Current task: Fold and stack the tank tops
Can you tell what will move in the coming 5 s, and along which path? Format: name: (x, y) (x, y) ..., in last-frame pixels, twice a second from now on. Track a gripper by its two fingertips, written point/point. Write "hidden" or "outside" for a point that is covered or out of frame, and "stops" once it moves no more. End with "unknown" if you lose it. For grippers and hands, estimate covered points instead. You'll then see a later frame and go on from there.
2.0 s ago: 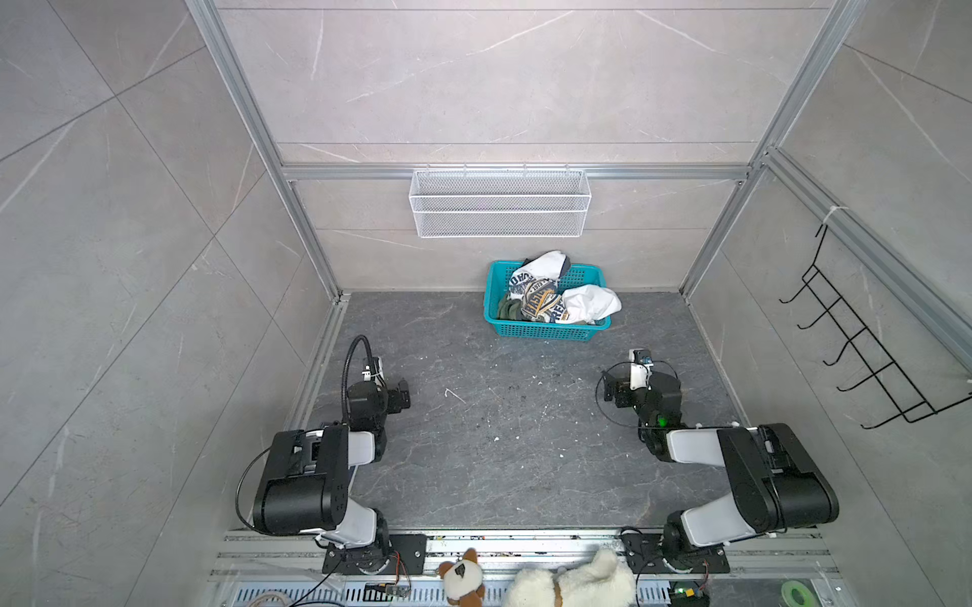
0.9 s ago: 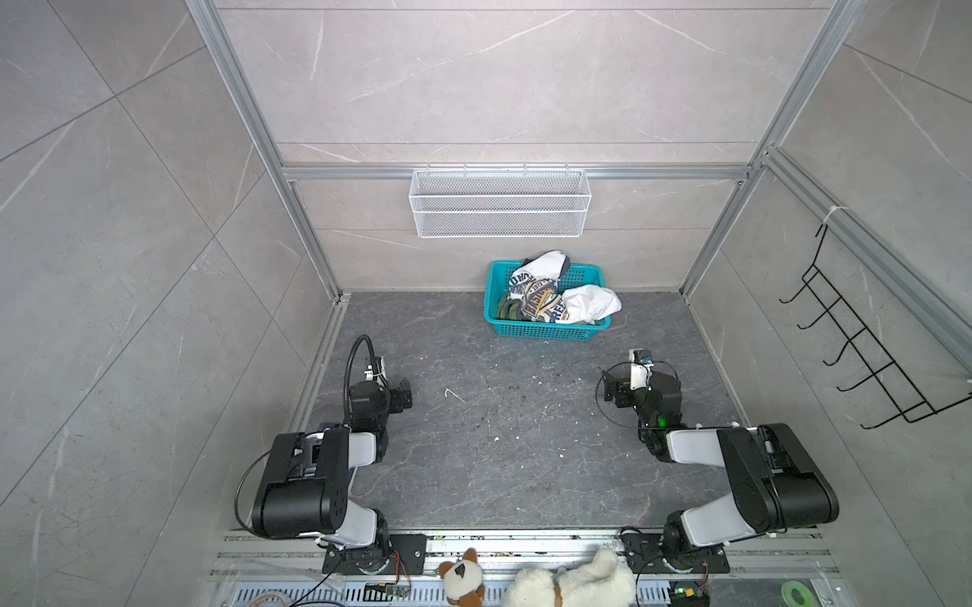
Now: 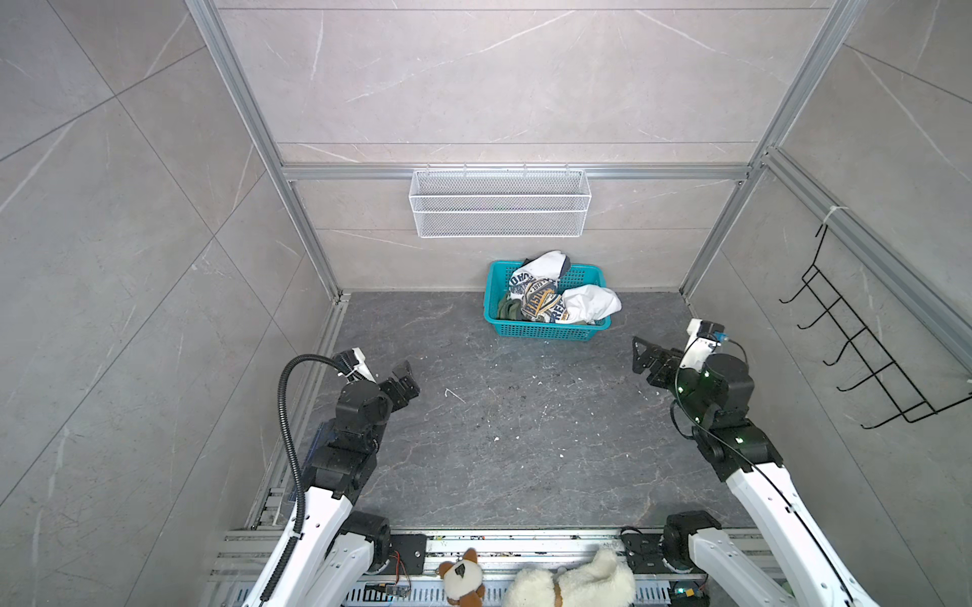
white tank top with navy trim: (557, 294) (557, 294) (557, 294) (557, 294) (557, 294) (556, 281) (561, 277) (537, 308) (517, 376) (513, 419) (513, 419)
robot's left gripper: (369, 382)/(404, 364) (407, 399)/(436, 387) (414, 401)/(444, 390) (414, 402)/(444, 390) (414, 405)/(443, 393) (414, 409)/(444, 397) (416, 409)/(445, 398) (418, 405)/(447, 399) (411, 421)/(441, 410) (448, 441)/(481, 438) (470, 448)/(483, 448)
robot's right gripper: (633, 340)/(667, 350) (596, 336)/(625, 347) (591, 302)/(613, 311) (585, 302)/(602, 309) (570, 305)/(571, 305) (566, 256)/(567, 256) (561, 186)/(563, 186) (553, 194)/(554, 194) (533, 345)/(534, 345) (600, 372)/(601, 372) (607, 377)/(607, 377)

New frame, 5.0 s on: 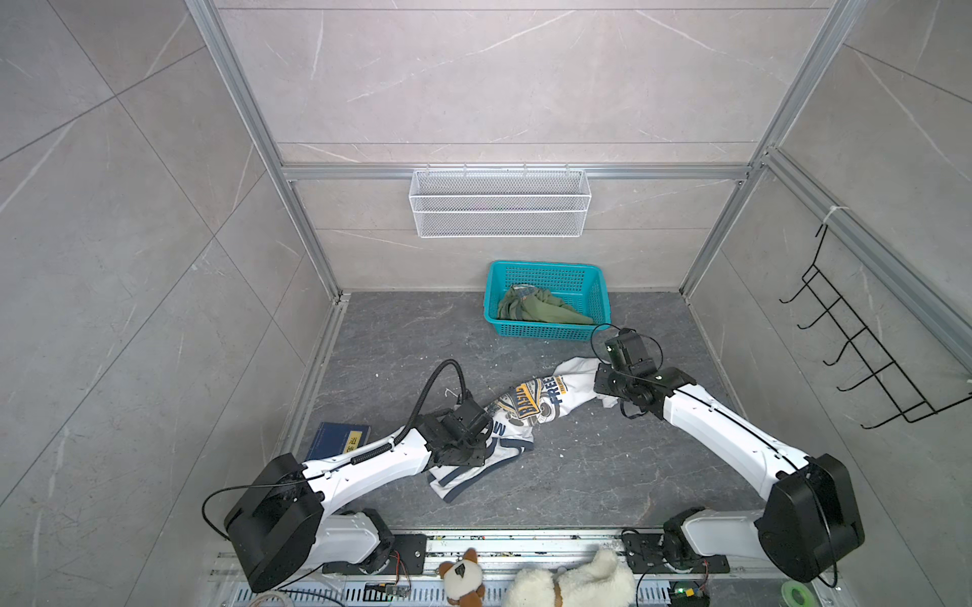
white tank top with navy trim: (513, 419) (498, 411) (487, 401) stops
teal plastic basket: (547, 299) (547, 299) (547, 299) (547, 299) (550, 299) (592, 300) (618, 310) stops
olive green tank top: (539, 307) (539, 307) (539, 307) (539, 307) (542, 307) (582, 310) (606, 316) stops
robot's left gripper: (470, 448)/(483, 448) (449, 409)/(449, 409) (429, 401)/(429, 401) (427, 416)/(427, 416) (431, 420)/(431, 419) stops
robot's right gripper: (606, 377)/(607, 377) (575, 362)/(576, 362) (547, 353)/(574, 353) (560, 298)/(586, 303) (577, 301)/(601, 308) (622, 296)/(645, 305) (634, 318)/(658, 330) (617, 301)/(638, 314) (565, 346)/(584, 351) (552, 375)/(568, 378) (544, 382)/(562, 384)

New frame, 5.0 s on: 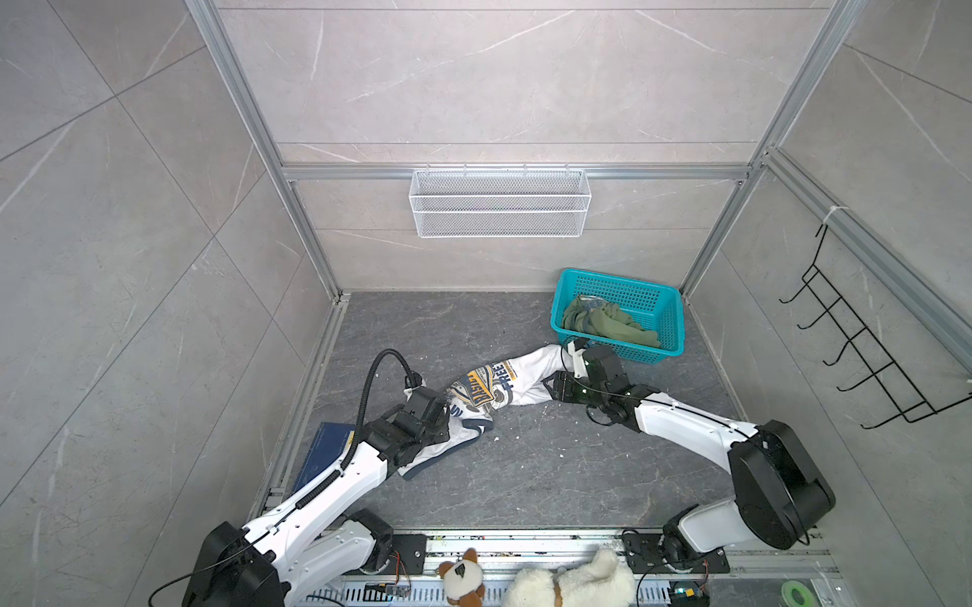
white tank top with navy trim: (492, 398) (492, 398) (505, 410) (518, 423) (525, 431) (525, 431) (525, 431) (525, 431) (525, 431) (527, 425) (530, 409)
robot's left gripper: (434, 420)/(435, 420) (430, 418)/(430, 418) (392, 393)/(393, 392) (421, 390)/(424, 389) (420, 387)/(453, 384) (455, 415)/(478, 409) (467, 414)/(478, 410) (472, 412)/(475, 411) (471, 408)/(471, 408) (452, 386)/(452, 386) (411, 347)/(411, 347)
robot's right gripper: (544, 382)/(562, 384) (565, 376)/(565, 376) (637, 359)/(638, 359) (620, 373)/(620, 373) (607, 377)/(639, 381) (621, 401)/(643, 414) (619, 404)/(636, 417) (618, 408)/(627, 415) (623, 405)/(624, 406) (641, 383)/(642, 383) (683, 331)/(683, 331)

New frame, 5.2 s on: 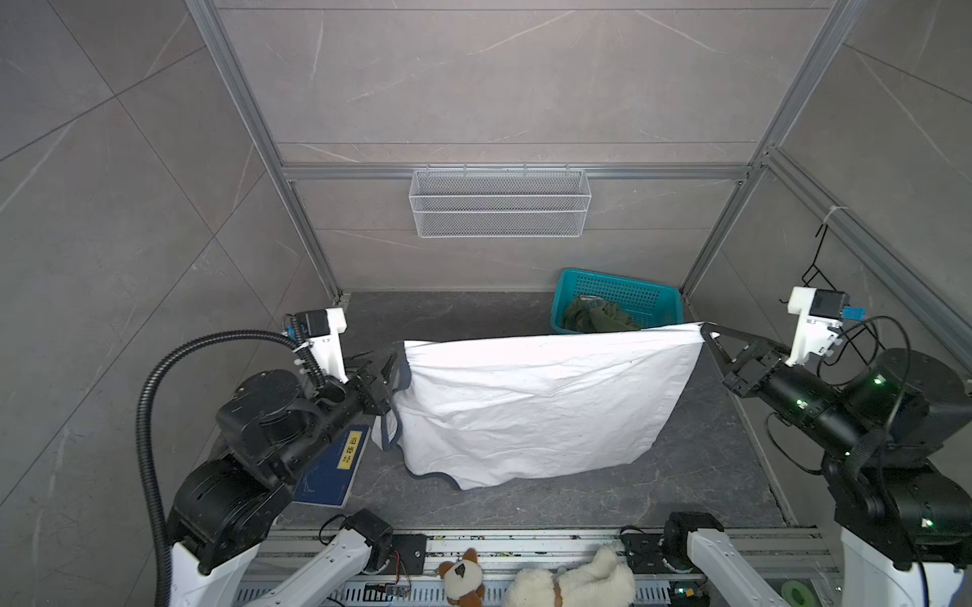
white tank top with navy trim: (532, 402) (528, 418) (519, 440) (515, 450) (518, 442) (523, 432) stops
robot's left gripper: (393, 348)/(393, 348) (355, 369)/(355, 369) (437, 342)/(438, 342) (457, 355)/(457, 355) (461, 348)/(462, 347) (470, 341)/(470, 341) (453, 336)/(477, 332) (393, 401)/(419, 392) (405, 409)/(418, 404) (412, 406)/(412, 406) (398, 358)/(398, 358)
robot's right gripper: (702, 325)/(703, 325) (745, 346)/(745, 346) (641, 346)/(642, 346) (599, 373)/(599, 374) (608, 353)/(609, 353) (616, 341)/(616, 342) (613, 337)/(633, 348) (608, 368)/(630, 379) (609, 377)/(631, 388) stops

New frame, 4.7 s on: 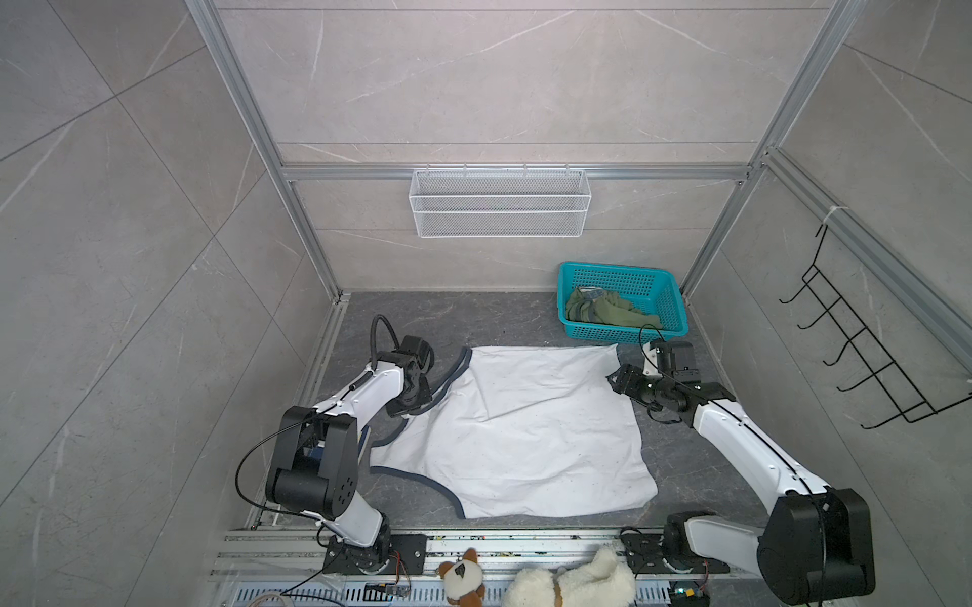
robot's left gripper: (411, 404)/(411, 404) (387, 349)/(387, 348) (374, 367)/(390, 360) (438, 346)/(453, 342) (464, 347)/(474, 345) (466, 353)/(478, 350) (464, 351)/(475, 349) (463, 352)/(474, 350) (471, 348)/(471, 348) (475, 330)/(475, 330) (475, 336)/(475, 336)
robot's right gripper: (609, 379)/(630, 390) (607, 378)/(628, 389) (597, 379)/(618, 389) (598, 355)/(617, 364) (601, 352)/(619, 362) (602, 352)/(619, 362) (601, 351)/(618, 361) stops

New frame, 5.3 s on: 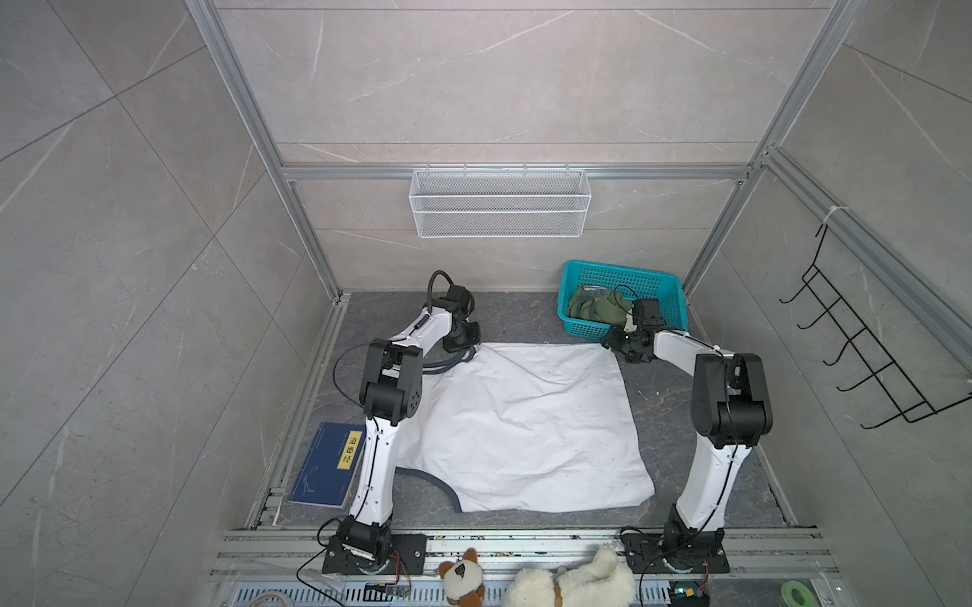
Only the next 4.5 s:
robot's left gripper: (475, 345)/(475, 345) (474, 348)/(474, 348) (474, 348)/(474, 348) (475, 347)/(475, 347) (477, 345)/(477, 345) (478, 339)/(478, 339) (478, 339)/(478, 339) (476, 329)/(476, 329) (476, 325)/(476, 325) (465, 338)/(485, 335)
robot's right gripper: (601, 341)/(616, 350) (602, 345)/(616, 353) (602, 347)/(612, 354) (603, 348)/(612, 355) (601, 342)/(606, 347) (601, 342)/(608, 348) (606, 346)/(607, 346) (616, 347)/(617, 347) (621, 342)/(622, 342) (614, 329)/(632, 341)

